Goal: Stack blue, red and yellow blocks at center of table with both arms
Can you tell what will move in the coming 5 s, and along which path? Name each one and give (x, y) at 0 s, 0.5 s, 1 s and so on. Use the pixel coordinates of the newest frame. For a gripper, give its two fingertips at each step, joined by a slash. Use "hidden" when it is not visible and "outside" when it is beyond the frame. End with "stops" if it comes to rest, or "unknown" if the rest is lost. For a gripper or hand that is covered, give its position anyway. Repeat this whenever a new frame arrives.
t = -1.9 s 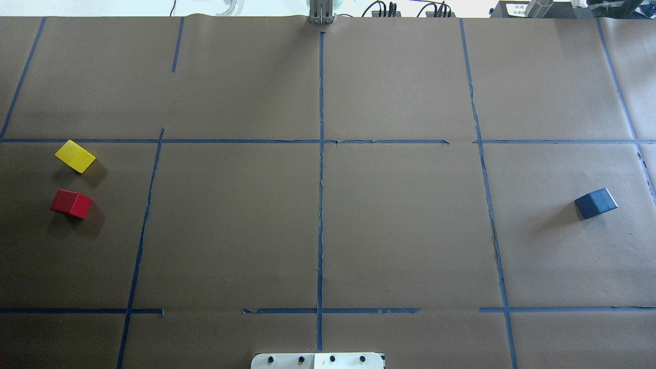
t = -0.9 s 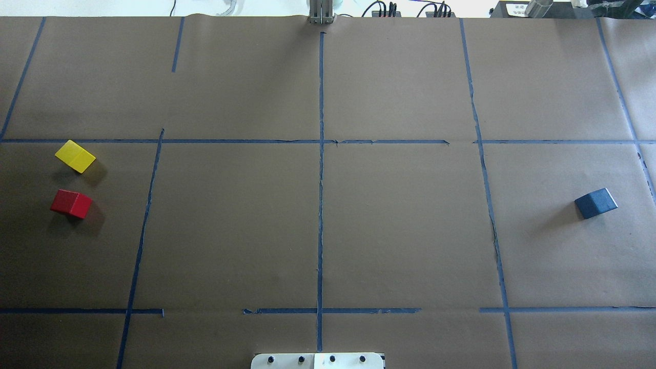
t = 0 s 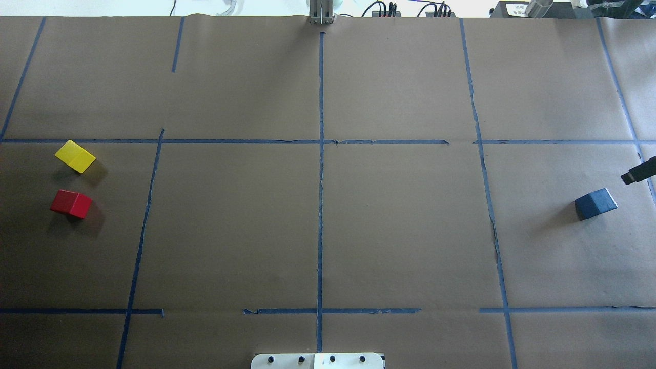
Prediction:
blue block: (596, 203) (596, 203) (578, 194) (561, 184) (518, 178) (411, 180) (357, 190) (329, 198) (324, 203) stops
robot's right gripper: (626, 181)/outside (587, 197)/(617, 183) (583, 203)/(613, 191) (586, 203)/(604, 196) (513, 174)/(533, 169) (392, 177)/(414, 177) (331, 185)/(354, 186) (317, 197)/(340, 197) (313, 202)/(335, 202) (310, 203)/(336, 203) (302, 197)/(340, 195)

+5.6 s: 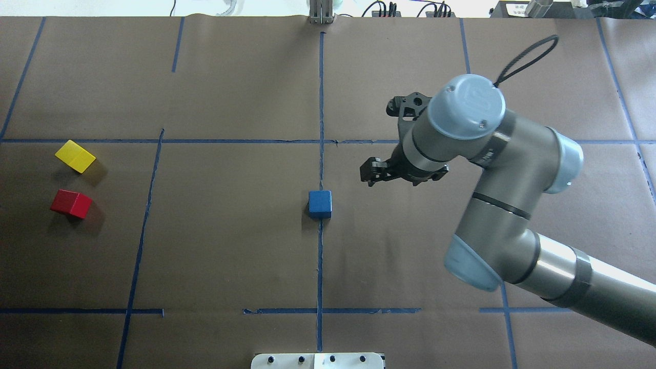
red block: (71, 204) (71, 204) (71, 204) (71, 204) (71, 204) (93, 190) (175, 183) (248, 192) (308, 201) (313, 199) (319, 199)
robot's left gripper: outside (10, 195)/(43, 208) (48, 200)/(83, 206) (48, 200)/(84, 206) (54, 204)/(85, 210) (81, 194)/(102, 197) (163, 183)/(185, 183) (263, 205)/(287, 205) (297, 204)/(321, 203) (301, 201)/(325, 201) (307, 202)/(331, 202)
robot's right gripper: (372, 182)/(412, 181) (408, 190)/(449, 188) (410, 190)/(451, 189) (410, 190)/(451, 188) (409, 190)/(450, 189) (412, 189)/(453, 187) (457, 171)/(498, 170) (527, 160)/(567, 156) (533, 161)/(573, 156) stops

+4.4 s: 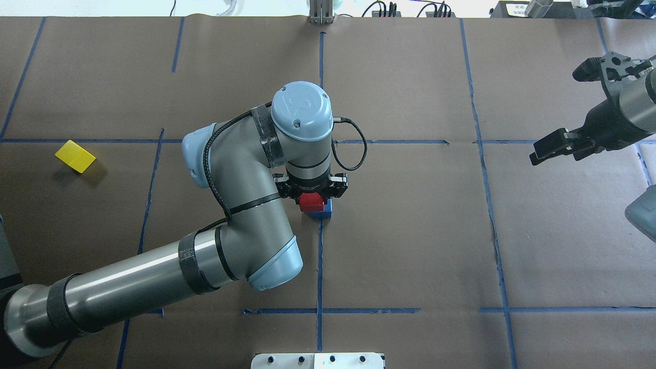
robot's left gripper: (300, 201)/(325, 201) (306, 202)/(330, 202) (308, 203)/(332, 203) (309, 203)/(333, 203) (310, 203)/(334, 204) (306, 203)/(339, 203) (303, 196)/(344, 197) (258, 162)/(302, 162) (145, 131)/(185, 143) (61, 114)/(91, 135) (44, 129)/(72, 147)

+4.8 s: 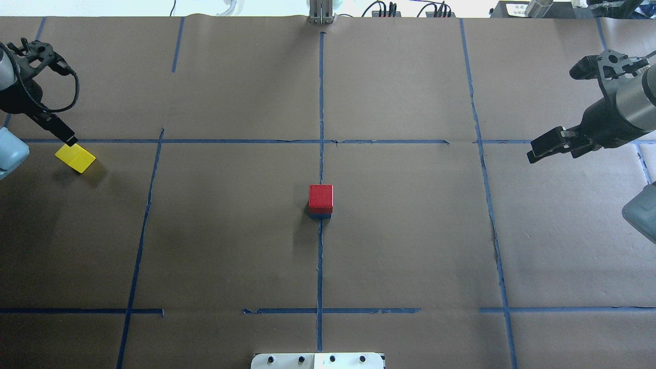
yellow block: (75, 156) (75, 156) (75, 156) (76, 157) (81, 159) (127, 143) (222, 164) (294, 181) (319, 184) (321, 183) (323, 188)
robot's left gripper: (47, 123)/(74, 143) (44, 133)/(72, 149) (53, 139)/(81, 155) (61, 149)/(88, 165) (73, 157)/(93, 170) (116, 141)/(134, 149) (214, 161)/(238, 163) (284, 188)/(311, 187) (308, 188)/(334, 187) (307, 187)/(333, 186) (310, 192)/(335, 192)

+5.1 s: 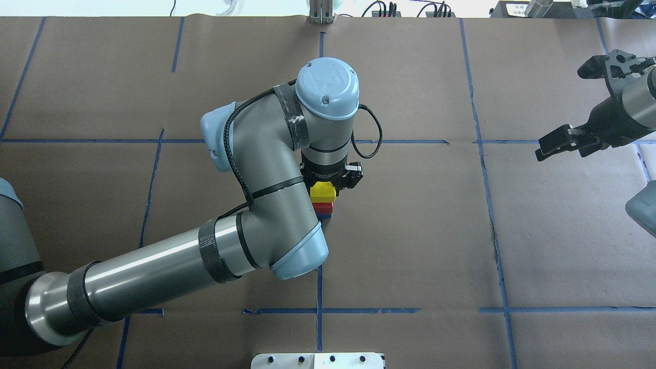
robot's left gripper: (310, 193)/(335, 193) (310, 196)/(335, 196) (309, 195)/(336, 195) (301, 193)/(344, 193) (263, 179)/(310, 178) (123, 171)/(169, 179) outside/(2, 174) outside outside outside outside
robot's right gripper: (539, 156)/(579, 152) (539, 156)/(579, 152) (539, 156)/(579, 152) (539, 157)/(579, 153) (555, 149)/(596, 145) (633, 140)/outside outside outside outside outside outside

